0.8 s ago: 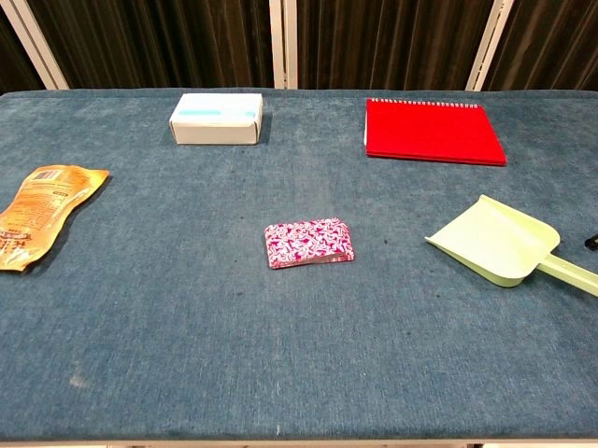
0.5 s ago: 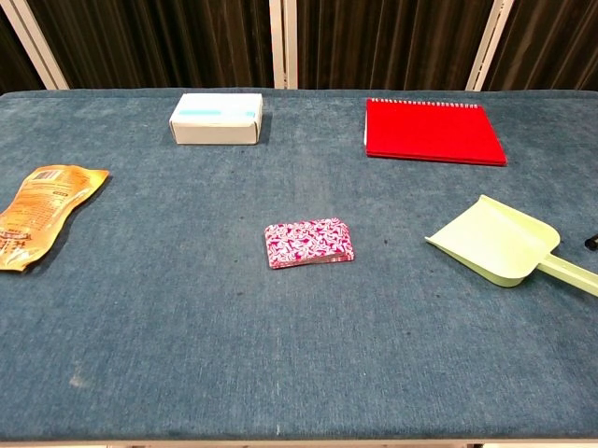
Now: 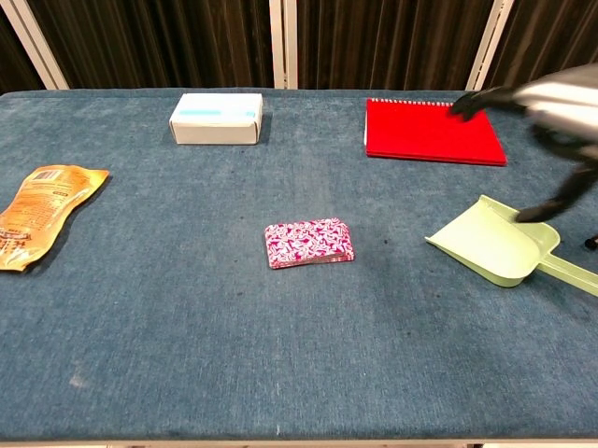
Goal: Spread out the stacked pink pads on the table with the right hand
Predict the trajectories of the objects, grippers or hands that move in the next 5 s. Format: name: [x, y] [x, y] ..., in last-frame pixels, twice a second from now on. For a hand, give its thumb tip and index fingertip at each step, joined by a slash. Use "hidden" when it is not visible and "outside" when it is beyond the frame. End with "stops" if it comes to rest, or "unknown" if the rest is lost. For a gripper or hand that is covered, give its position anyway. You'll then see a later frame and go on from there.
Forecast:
pink patterned pad: [306, 241] [306, 241] [306, 241] [306, 241] [302, 242] [354, 203] [393, 186] [406, 197] hidden hidden [406, 198]
right robot hand: [517, 218]/[451, 112] [410, 244]/[361, 167] [324, 266]/[290, 213] [322, 266]/[295, 221] [318, 264]/[292, 221] [367, 225]/[344, 183] [404, 207]/[383, 167] [413, 211]/[383, 159] [362, 235]/[326, 175] [325, 260]/[295, 209] [319, 266]/[295, 221]

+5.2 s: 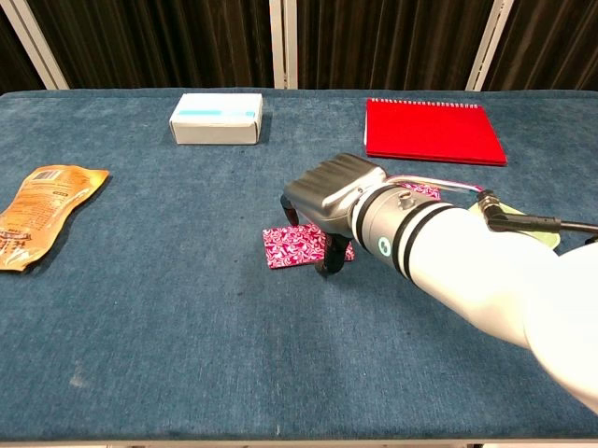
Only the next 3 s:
pink patterned pad: [305, 245] [305, 247] [301, 246] [302, 238] [320, 211] [400, 304] [406, 316]
right robot hand: [318, 268]/[295, 224] [314, 269]/[297, 228] [310, 268]/[293, 227] [309, 260]/[293, 217] [326, 233]/[308, 189] [417, 330]/[377, 278] [443, 353]/[371, 280]

